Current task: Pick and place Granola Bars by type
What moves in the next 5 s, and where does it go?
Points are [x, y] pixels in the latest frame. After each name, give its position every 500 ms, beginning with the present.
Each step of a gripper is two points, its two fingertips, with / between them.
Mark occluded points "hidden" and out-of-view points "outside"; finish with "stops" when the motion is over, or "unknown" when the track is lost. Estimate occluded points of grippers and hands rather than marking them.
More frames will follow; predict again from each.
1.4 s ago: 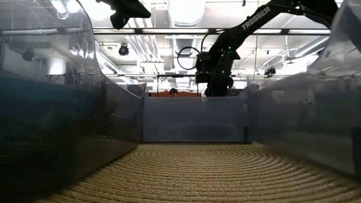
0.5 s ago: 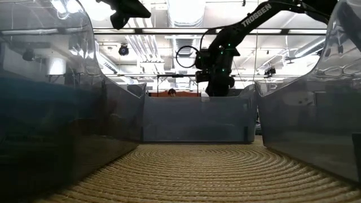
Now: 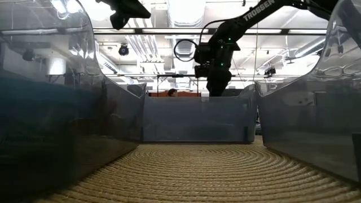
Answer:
robot's right gripper: [211, 104]/[210, 106] [202, 95]/[202, 96] [197, 100]/[197, 101] [198, 108]/[197, 109] [199, 111]/[198, 112] [198, 95]/[197, 95] [216, 97]/[214, 98] [226, 101]/[223, 103] [217, 100]/[214, 102] [199, 97]/[200, 98] [202, 98]/[204, 99]

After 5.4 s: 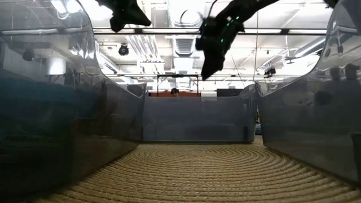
robot's left gripper: [151, 25]/[151, 25] [160, 33]/[162, 29] [166, 49]/[169, 43] [178, 82]/[181, 80] [184, 103]/[187, 103] [185, 109]/[190, 108] [185, 113]/[191, 110] stops
robot's right gripper: [201, 76]/[203, 80] [213, 35]/[215, 41] [232, 22]/[233, 31] [239, 23]/[241, 32] [238, 22]/[239, 30] [237, 19]/[237, 27] [236, 18]/[236, 26] [236, 18]/[236, 26] [233, 13]/[234, 21] stops

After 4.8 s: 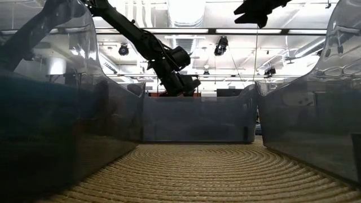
robot's left gripper: [186, 113]/[194, 111] [186, 114]/[194, 111] [184, 115]/[191, 113] [193, 76]/[198, 72] [184, 100]/[188, 95] [183, 110]/[188, 106] [182, 113]/[187, 109] [186, 119]/[194, 116] [188, 116]/[196, 112] [193, 95]/[200, 91] [177, 85]/[183, 80]
robot's right gripper: [233, 14]/[234, 21] [233, 13]/[234, 22] [233, 14]/[234, 21] [233, 13]/[234, 21] [233, 12]/[233, 20] [233, 12]/[234, 21] [233, 12]/[234, 21] [233, 12]/[234, 21] [233, 13]/[234, 21] [235, 17]/[236, 26] [242, 42]/[245, 48]

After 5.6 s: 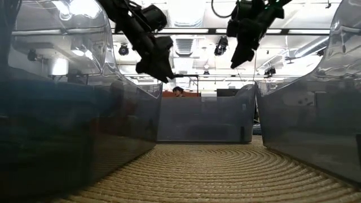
robot's left gripper: [167, 82]/[172, 78] [160, 65]/[165, 62] [157, 68]/[161, 65] [155, 73]/[159, 71] stops
robot's right gripper: [231, 62]/[231, 68] [229, 82]/[225, 83] [234, 88]/[231, 90] [244, 98]/[240, 100] [243, 107]/[237, 107] [240, 115]/[233, 115] [229, 117]/[223, 116] [225, 118]/[220, 116] [224, 114]/[220, 112] [229, 115]/[224, 114] [230, 115]/[224, 114]

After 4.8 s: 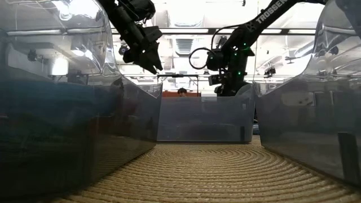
robot's right gripper: [230, 115]/[225, 114] [230, 115]/[224, 115] [238, 117]/[234, 117] [242, 116]/[239, 117] [234, 111]/[229, 111] [236, 100]/[235, 104] [233, 97]/[237, 99] [239, 114]/[248, 117] [235, 116]/[240, 118] [239, 125]/[239, 125] [236, 126]/[236, 126]

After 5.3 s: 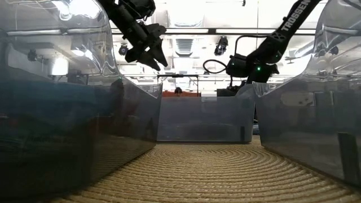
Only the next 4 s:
clear plastic bin: [316, 104] [316, 103] [315, 102] [310, 98] [307, 97] [305, 95] stops
robot's right gripper: [233, 127]/[233, 127] [230, 133]/[230, 133] [219, 129]/[219, 129] [217, 129]/[217, 129] [209, 123]/[209, 123] [213, 127]/[213, 127] [220, 111]/[220, 111] [231, 89]/[231, 89] [241, 53]/[241, 53]

